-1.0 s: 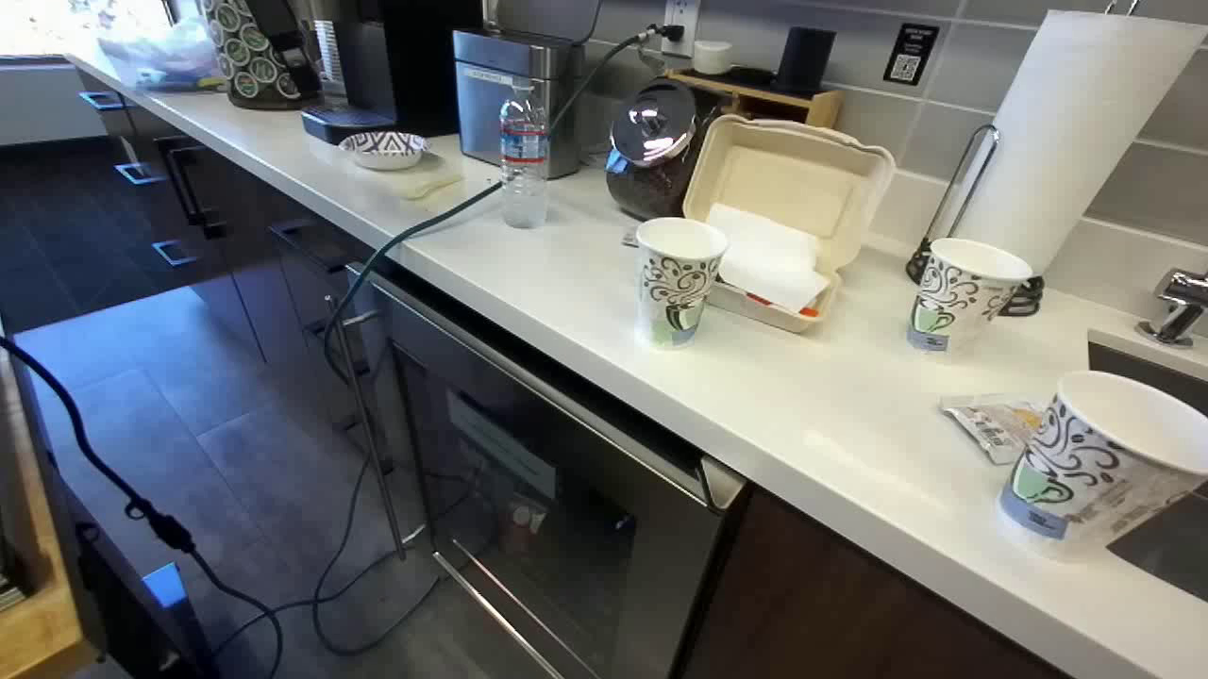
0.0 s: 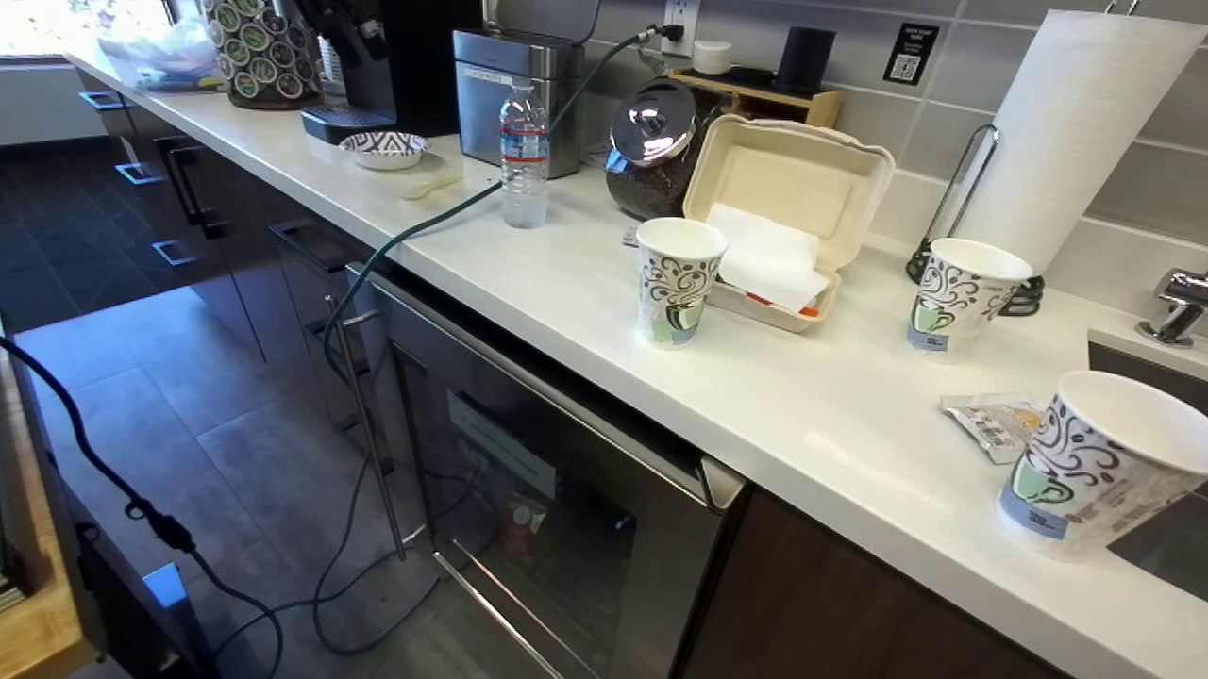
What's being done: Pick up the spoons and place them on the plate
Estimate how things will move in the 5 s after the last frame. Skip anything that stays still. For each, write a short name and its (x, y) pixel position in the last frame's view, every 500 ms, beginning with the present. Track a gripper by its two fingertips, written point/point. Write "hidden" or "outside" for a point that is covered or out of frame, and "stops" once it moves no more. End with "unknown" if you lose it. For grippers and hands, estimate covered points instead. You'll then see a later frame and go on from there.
cream plastic spoon: (428, 189) (428, 189) (428, 189) (428, 189) (428, 189) (428, 187) (428, 181) (428, 174) (419, 143) (395, 117) (383, 111)
cream plastic spoon: (432, 185) (432, 185) (432, 185) (432, 185) (432, 185) (432, 184) (432, 178) (432, 172) (423, 141) (399, 117) (386, 111)
black robot gripper: (340, 62)/(381, 55) (357, 79)/(402, 71) (375, 96)/(424, 87) (390, 121)/(443, 115) (398, 150)/(449, 153) (404, 166)/(452, 171) (416, 165)/(449, 170) (428, 164)/(445, 168) (420, 135)/(431, 139) (395, 111)/(406, 113) (381, 104)/(392, 106)

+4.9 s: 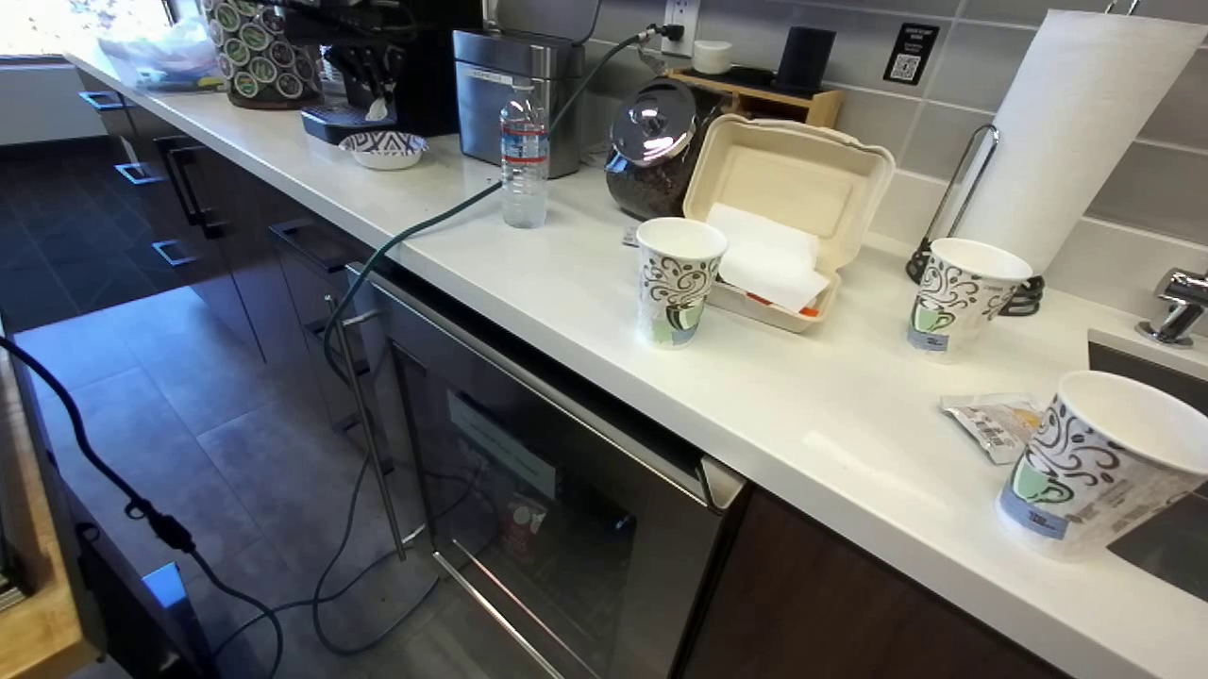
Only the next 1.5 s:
cream plastic spoon: (381, 104) (387, 130) stops
cream plastic spoon: (385, 104) (390, 132) (402, 141) (402, 141)
black robot gripper: (379, 98)/(391, 100) (385, 121)/(394, 123) (368, 119)/(411, 124) (361, 76)/(410, 77)

